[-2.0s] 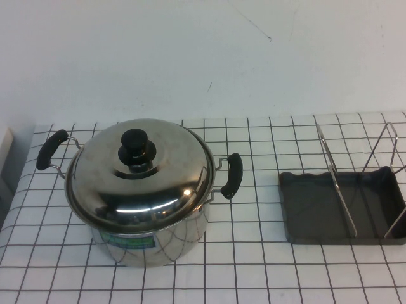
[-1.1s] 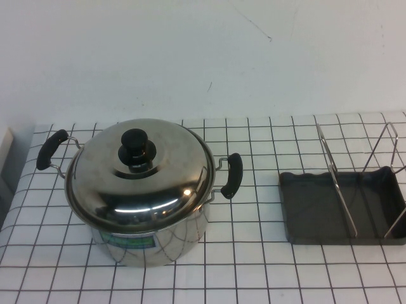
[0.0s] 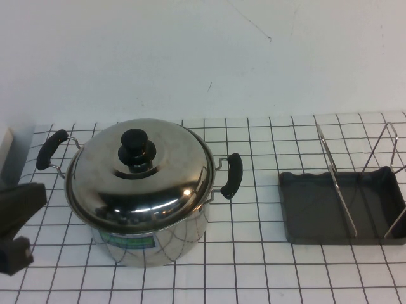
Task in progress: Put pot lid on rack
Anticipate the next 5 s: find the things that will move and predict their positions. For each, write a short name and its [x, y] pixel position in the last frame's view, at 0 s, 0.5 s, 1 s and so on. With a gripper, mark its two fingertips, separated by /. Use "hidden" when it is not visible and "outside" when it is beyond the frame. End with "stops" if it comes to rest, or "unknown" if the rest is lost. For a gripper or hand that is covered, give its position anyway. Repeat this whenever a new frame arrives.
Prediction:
steel pot lid with black knob: [140, 175] [140, 175] [140, 175] [140, 175] [140, 175] [144, 176] [148, 177] [154, 176] [165, 159] [179, 122] [223, 93]
steel pot with black handles: [140, 192] [140, 192] [140, 192] [140, 192] [140, 192] [144, 193] [148, 195] [153, 196] [158, 196] stops
left gripper: [45, 196]/[42, 189] [79, 171]/[76, 165] [99, 174]/[87, 159] [118, 178]/[98, 154] [137, 181]/[109, 149] [146, 171]/[124, 145] [155, 161]/[139, 140] [166, 150]/[154, 134] [178, 128]/[166, 113] [182, 88]/[169, 70] [211, 44]/[196, 26]

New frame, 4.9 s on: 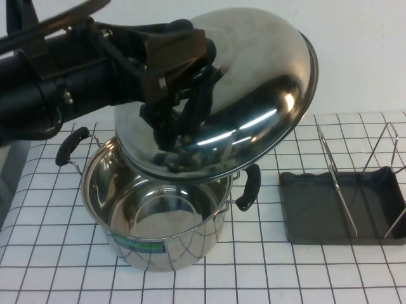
steel pot lid with black knob: [216, 94] [252, 87] [288, 80] [324, 73] [371, 83] [405, 99] [402, 117] [400, 126] hidden hidden hidden
left gripper: [206, 46]/[190, 27] [234, 38]/[217, 22] [263, 31]/[243, 17] [291, 24]/[270, 13] [361, 25]/[343, 13] outside outside outside outside outside [354, 9]/[346, 1]

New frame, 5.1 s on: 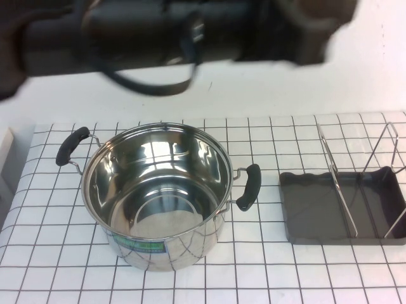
steel pot lid with black knob: hidden [393, 108] [382, 112] [372, 117] [358, 125] [353, 141] [356, 154] [359, 157] [362, 159] stops
left gripper: [354, 9]/[346, 1] [285, 134]/[280, 125] [278, 141]/[273, 132] [271, 147]/[266, 138] [265, 152]/[260, 143] [267, 151]/[262, 142] [269, 150]/[264, 142] [270, 150]/[265, 142] [272, 148]/[267, 140] [224, 130]/[220, 119] [174, 114]/[170, 100]
right gripper: outside [398, 92]/[405, 87] [381, 94]/[388, 90] [365, 97]/[372, 93] [345, 103]/[353, 99] [336, 116]/[344, 112] [336, 126]/[343, 122] [337, 120]/[345, 117] [346, 100]/[364, 95] outside outside

